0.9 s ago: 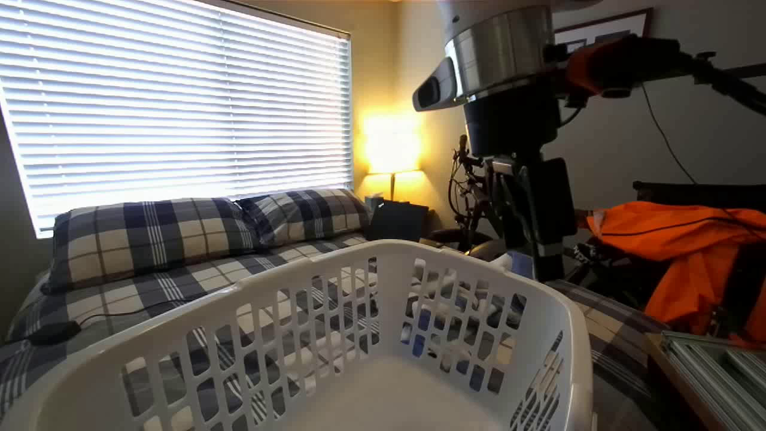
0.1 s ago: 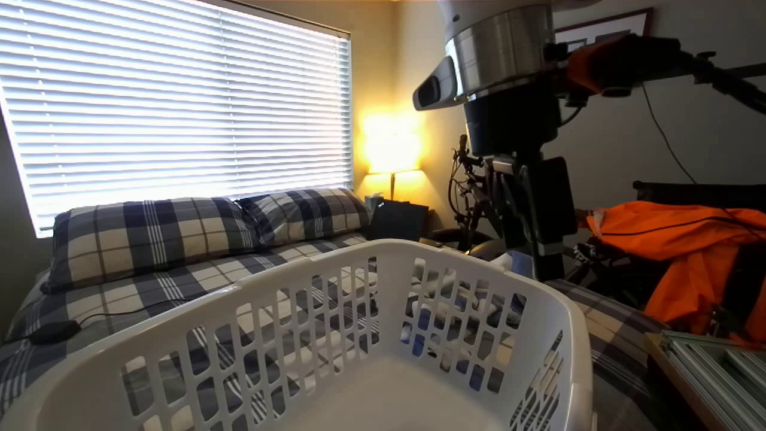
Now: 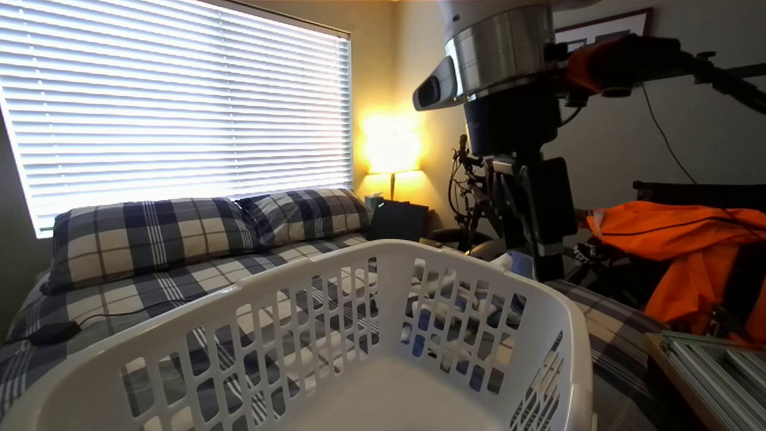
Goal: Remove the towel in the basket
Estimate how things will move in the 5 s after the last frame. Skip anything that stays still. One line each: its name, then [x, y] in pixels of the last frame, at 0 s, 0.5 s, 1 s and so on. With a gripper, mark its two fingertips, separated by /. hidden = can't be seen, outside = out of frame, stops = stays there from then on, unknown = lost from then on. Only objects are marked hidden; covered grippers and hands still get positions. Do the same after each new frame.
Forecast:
gripper: [515, 247]/[546, 277] [515, 247]/[546, 277] [484, 241]/[503, 271] [426, 238]/[421, 259] [382, 260]/[370, 263] [365, 348]/[359, 352] outside outside outside outside outside

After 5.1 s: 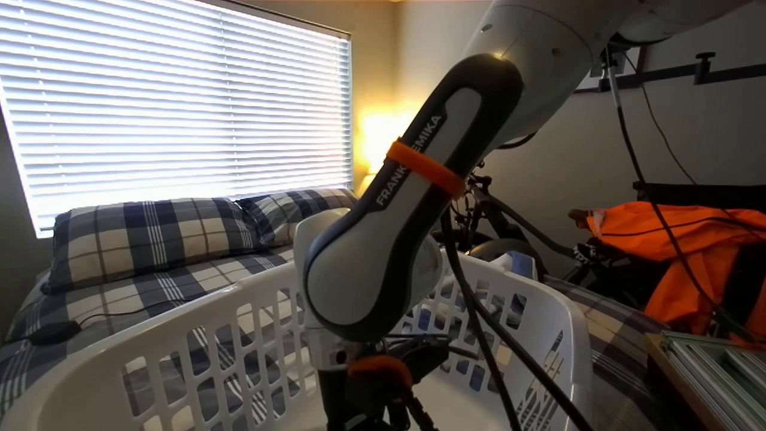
light green towel: hidden hidden hidden hidden [421, 401] [442, 364] [466, 320] [471, 283] [491, 250] [518, 227] [518, 229]
gripper: outside outside outside outside [387, 394]/[382, 398] [440, 284]/[435, 287] [448, 281]/[444, 284] [448, 260]/[444, 262] [479, 220]/[474, 221] [519, 204]/[514, 204] [525, 209]/[520, 209]

